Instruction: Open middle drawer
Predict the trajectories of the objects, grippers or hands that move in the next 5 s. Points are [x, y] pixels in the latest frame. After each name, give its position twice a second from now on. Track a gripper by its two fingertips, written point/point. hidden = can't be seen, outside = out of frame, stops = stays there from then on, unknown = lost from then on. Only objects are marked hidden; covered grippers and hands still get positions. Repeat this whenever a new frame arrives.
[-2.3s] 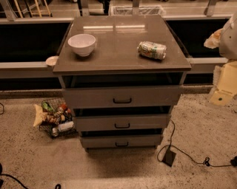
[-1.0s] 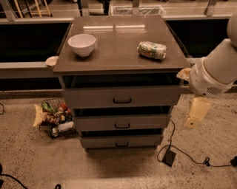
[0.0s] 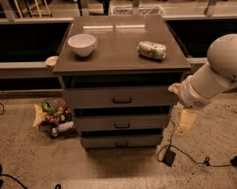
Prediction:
robot gripper: [168, 89]/[177, 135] [166, 100]/[176, 143] [161, 110]/[171, 149] [157, 111]/[168, 149] [149, 113]/[161, 148] [145, 113]/[156, 146] [142, 113]/[154, 144] [142, 111]/[153, 142] [140, 109]/[151, 139] [140, 110]/[149, 138] [140, 110]/[147, 137]

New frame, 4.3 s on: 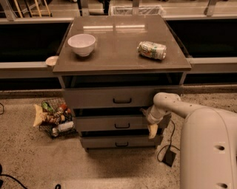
grey drawer with black handle: [122, 120] [122, 120] [122, 121] [122, 123] [122, 123] [122, 123] [122, 123] [122, 124] [122, 124] [122, 126] [122, 128]
robot gripper: [140, 110]/[150, 139] [140, 110]/[148, 137] [140, 114]/[145, 133] [140, 117]/[143, 129] [140, 117]/[143, 129] [140, 118]/[143, 130] [140, 119]/[143, 131] [140, 119]/[145, 135] [138, 119]/[149, 145] [137, 122]/[150, 152] [136, 127]/[146, 155]

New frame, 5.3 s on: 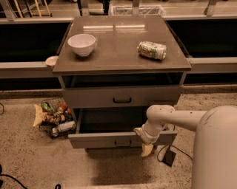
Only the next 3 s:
grey drawer with black handle: [123, 129] [123, 133] [123, 138] [124, 140] [124, 142] stops
robot gripper: [134, 130]/[142, 156] [133, 139]/[139, 156] [133, 149]/[137, 161] [133, 154]/[137, 166] [133, 157]/[137, 170] [133, 157]/[137, 170] [134, 159]/[141, 176]

